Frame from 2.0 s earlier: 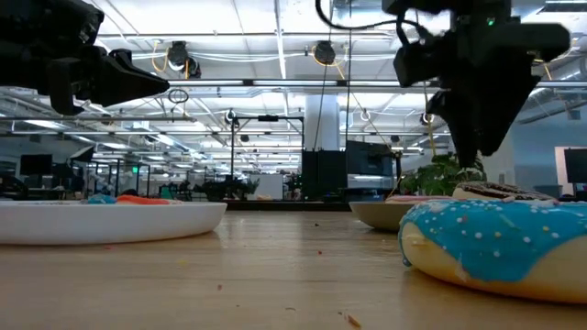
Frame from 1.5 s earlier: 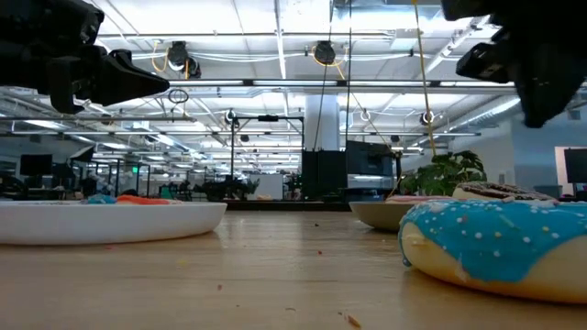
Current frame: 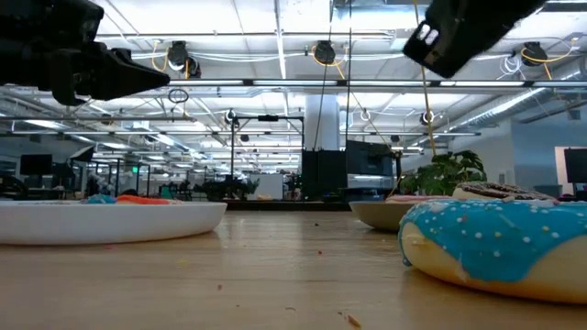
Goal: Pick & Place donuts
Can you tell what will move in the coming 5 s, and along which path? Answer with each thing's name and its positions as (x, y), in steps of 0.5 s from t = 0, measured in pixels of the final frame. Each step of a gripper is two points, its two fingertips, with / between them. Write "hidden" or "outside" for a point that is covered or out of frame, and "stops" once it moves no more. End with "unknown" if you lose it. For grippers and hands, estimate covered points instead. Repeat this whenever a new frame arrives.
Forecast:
blue frosted donut with sprinkles: (525, 251) (525, 251) (525, 251) (528, 244) (524, 246) (510, 204) (486, 83) (468, 0) (432, 8) (390, 76) (413, 174)
robot's right gripper: (448, 55)/(447, 55) (473, 31)/(457, 42) (467, 102)/(407, 126) (481, 207)/(421, 206) (487, 242)/(425, 232) (455, 214)/(449, 214) (442, 47)/(440, 49) (461, 8)/(459, 10) (438, 20)/(437, 21) (381, 88)/(381, 89) (404, 170)/(404, 171)

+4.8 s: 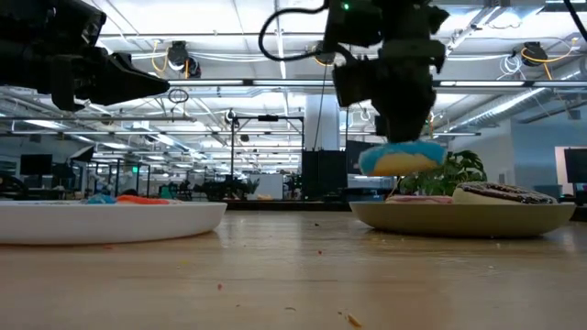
blue frosted donut with sprinkles: (403, 159) (429, 198) (437, 197) stops
shallow tan bowl: (463, 219) (473, 219) (478, 218) stops
chocolate frosted donut: (504, 200) (514, 198) (518, 200) stops
robot's left gripper: (172, 84)/(170, 85) (172, 84)/(170, 85) (172, 84)/(170, 85) (172, 83)/(170, 84) (174, 63)/(173, 63) (174, 48)/(174, 48) (168, 63)/(168, 63) (144, 60)/(144, 60) (140, 78)/(140, 78) (139, 79)/(139, 79) (136, 88)/(136, 88)
robot's right gripper: (394, 151)/(394, 152) (416, 190)/(415, 191) (422, 193)/(418, 196) (414, 138)/(412, 147) (423, 12)/(419, 18) (468, 19)/(468, 19) (486, 27)/(486, 27) (492, 31)/(492, 31) (492, 29)/(492, 29) (469, 50)/(469, 50) (458, 68)/(458, 68)

